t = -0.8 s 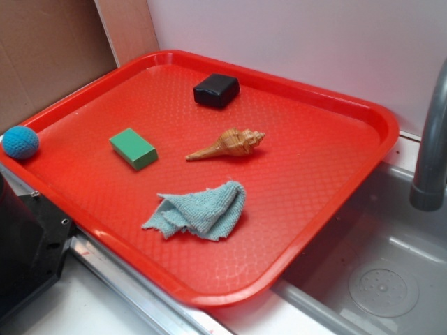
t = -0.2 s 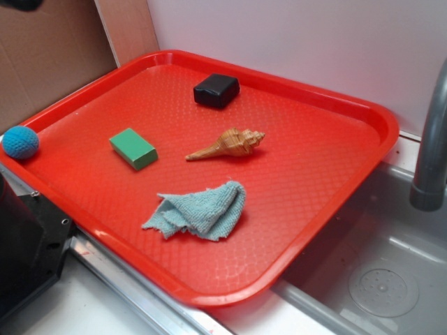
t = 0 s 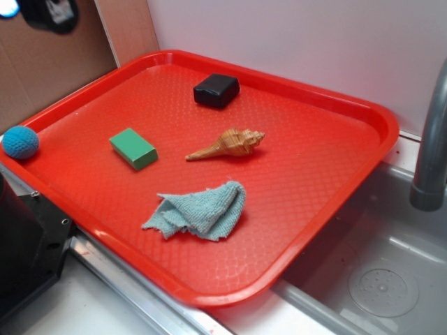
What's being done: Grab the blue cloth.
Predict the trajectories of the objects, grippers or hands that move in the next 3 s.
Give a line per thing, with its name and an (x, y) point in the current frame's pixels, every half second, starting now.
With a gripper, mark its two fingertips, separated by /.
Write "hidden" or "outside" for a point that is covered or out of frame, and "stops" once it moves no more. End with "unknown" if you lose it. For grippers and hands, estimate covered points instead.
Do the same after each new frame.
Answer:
light blue cloth: (200, 211) (200, 211) (200, 211) (199, 213) (200, 216) (179, 187) (166, 170)
robot's right gripper: (17, 18)/(61, 28) (72, 88)/(126, 96) (138, 150)/(197, 164) (181, 206)/(238, 227) (205, 220)/(243, 234) (202, 218)/(221, 226) (164, 136)/(179, 142)

